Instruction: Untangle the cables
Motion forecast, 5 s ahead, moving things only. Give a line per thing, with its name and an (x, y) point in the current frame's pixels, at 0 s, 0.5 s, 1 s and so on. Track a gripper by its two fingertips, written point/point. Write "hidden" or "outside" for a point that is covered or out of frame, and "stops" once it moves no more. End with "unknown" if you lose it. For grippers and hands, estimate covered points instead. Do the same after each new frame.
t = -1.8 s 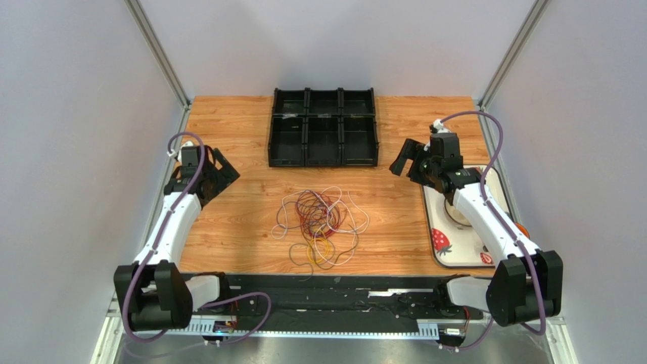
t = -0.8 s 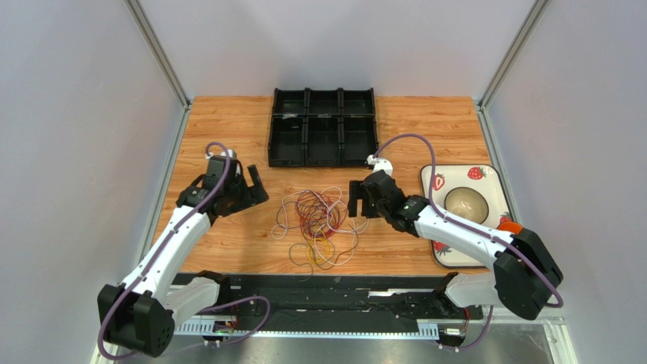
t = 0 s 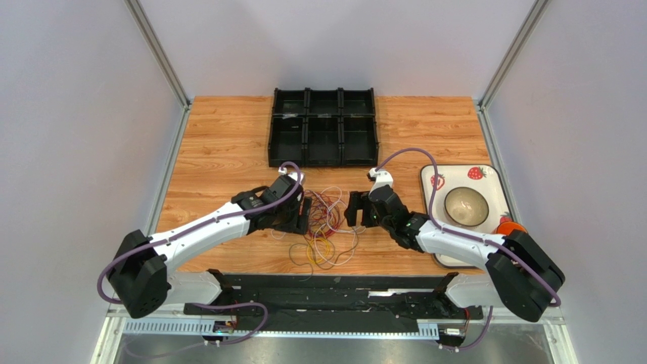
thin brown cable: (320, 215) (320, 215) (320, 215) (320, 215) (320, 215) (320, 215) (323, 208) (308, 158) (310, 188) (322, 207) (328, 178)
thin black cable: (322, 246) (322, 246) (322, 246) (322, 246) (322, 246) (322, 246) (323, 244) (315, 227) (318, 231) (328, 236) (321, 237)
yellow cable: (320, 247) (320, 247) (320, 247) (320, 247) (320, 247) (320, 247) (320, 245) (317, 225) stops
robot's left gripper: (287, 226)/(307, 229) (270, 238)/(291, 240) (271, 233)/(291, 236) (287, 232)/(287, 232) (284, 215)/(308, 218) (299, 227)/(313, 231) (307, 228)/(307, 228) (311, 156)/(311, 156) (302, 177)/(302, 177) (321, 224)/(321, 224) (324, 176)/(324, 176)
robot's right gripper: (345, 214)/(369, 211) (345, 215)/(368, 212) (345, 216)/(368, 213) (343, 215)/(367, 212) (343, 215)/(366, 212) (343, 216)/(366, 213) (342, 216)/(365, 213) (342, 216)/(365, 213) (342, 215)/(365, 212) (347, 211)/(371, 208) (363, 214)/(388, 215)

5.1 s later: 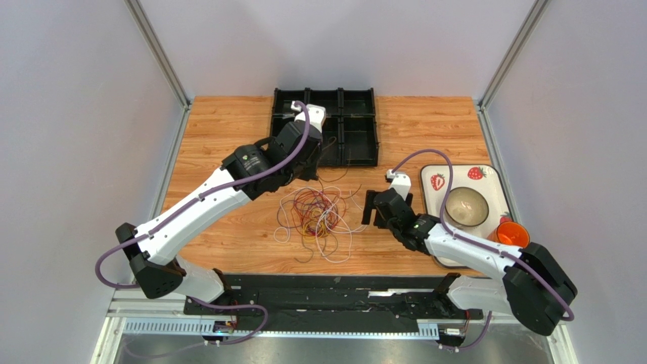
thin brown cable: (329, 166) (308, 131) (303, 93) (296, 86) (290, 88) (293, 92) (296, 96) stops
robot's left gripper: (314, 164)/(314, 164) (291, 101)/(291, 101) (282, 50)/(282, 50) (265, 45)/(265, 45) (270, 54)/(270, 54) (279, 60)/(279, 60) (287, 70)/(287, 70) (283, 82)/(305, 77) (287, 88)/(306, 86) (294, 96)/(312, 94) (300, 108)/(311, 107)

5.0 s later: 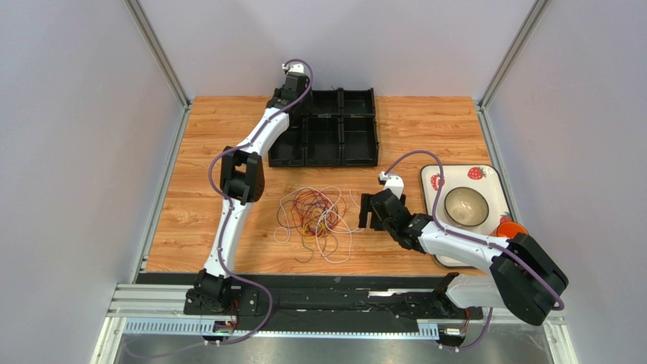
thin brown cable: (297, 100) (297, 100) (297, 100) (297, 100) (296, 100) (291, 98) (286, 93) (267, 83) (262, 85) (303, 80) (279, 72)
robot's left gripper: (300, 107)/(311, 106) (301, 103)/(316, 101) (303, 97)/(313, 94) (302, 101)/(308, 99) (304, 98)/(304, 98) (292, 91)/(292, 91) (277, 80)/(277, 80) (255, 55)/(255, 55) (260, 58)/(260, 58) (292, 39)/(292, 39) (281, 37)/(281, 37)

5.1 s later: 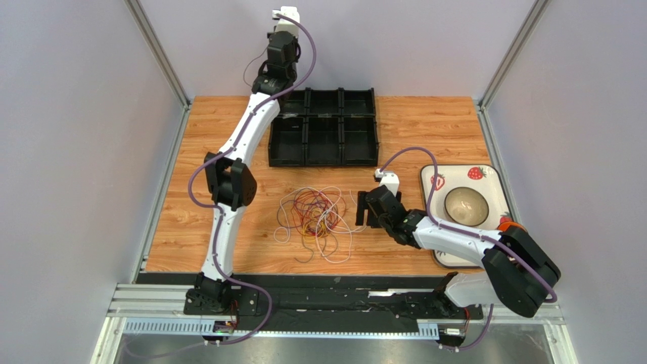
thin brown cable: (263, 70) (284, 83) (290, 93) (291, 99) stops
robot's left gripper: (281, 41)/(281, 41) (285, 49)/(285, 49) (289, 65)/(289, 65) (290, 80)/(290, 80) (285, 92)/(285, 92) (279, 91)/(295, 90) (255, 75)/(279, 69) (263, 146)/(286, 143) (275, 204)/(292, 203) (282, 222)/(295, 222) (285, 218)/(294, 217)
robot's right gripper: (358, 214)/(380, 214) (358, 214)/(380, 214) (358, 214)/(380, 214) (358, 214)/(380, 214) (357, 214)/(380, 214) (357, 214)/(380, 214) (357, 214)/(380, 214) (358, 212)/(381, 212) (361, 214)/(383, 214) (355, 216)/(377, 215) (324, 239)/(344, 230)

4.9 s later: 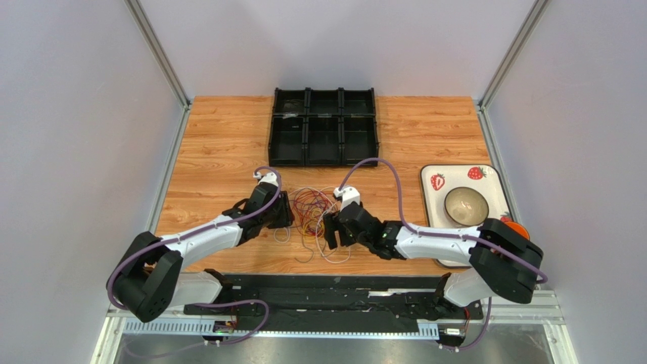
thin black cable: (317, 237) (317, 237) (317, 237) (317, 237) (317, 237) (317, 237) (316, 234) (318, 212) (334, 158) (330, 136) (324, 115)
robot's right gripper: (325, 236)/(346, 228) (305, 253)/(324, 241) (310, 254)/(326, 245) (294, 247)/(315, 239) (299, 265)/(320, 260) (299, 258)/(318, 254) (313, 252)/(313, 251) (313, 202)/(314, 202) (332, 152)/(332, 151) (328, 147)/(328, 147) (324, 89)/(325, 89)

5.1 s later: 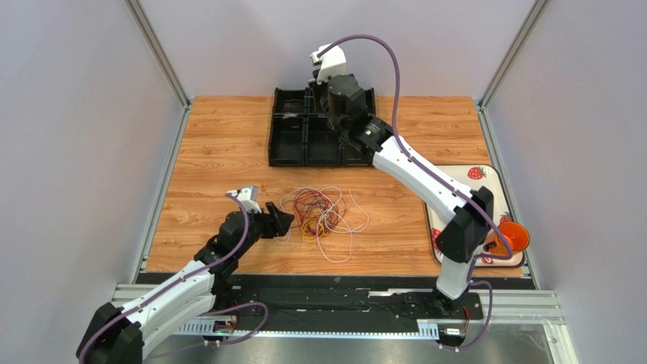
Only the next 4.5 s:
thin black cable: (321, 109) (316, 101) (323, 59) (325, 65) (344, 79) (363, 86) (359, 95) (357, 102) stops
robot's right gripper: (320, 81)/(320, 81) (307, 65)/(307, 65) (322, 30)/(322, 30) (326, 67)/(326, 67) (344, 69)/(344, 69) (370, 75)/(370, 75) (357, 87)/(358, 87) (362, 100)/(364, 100) (357, 94)/(370, 94) (350, 130)/(366, 129)

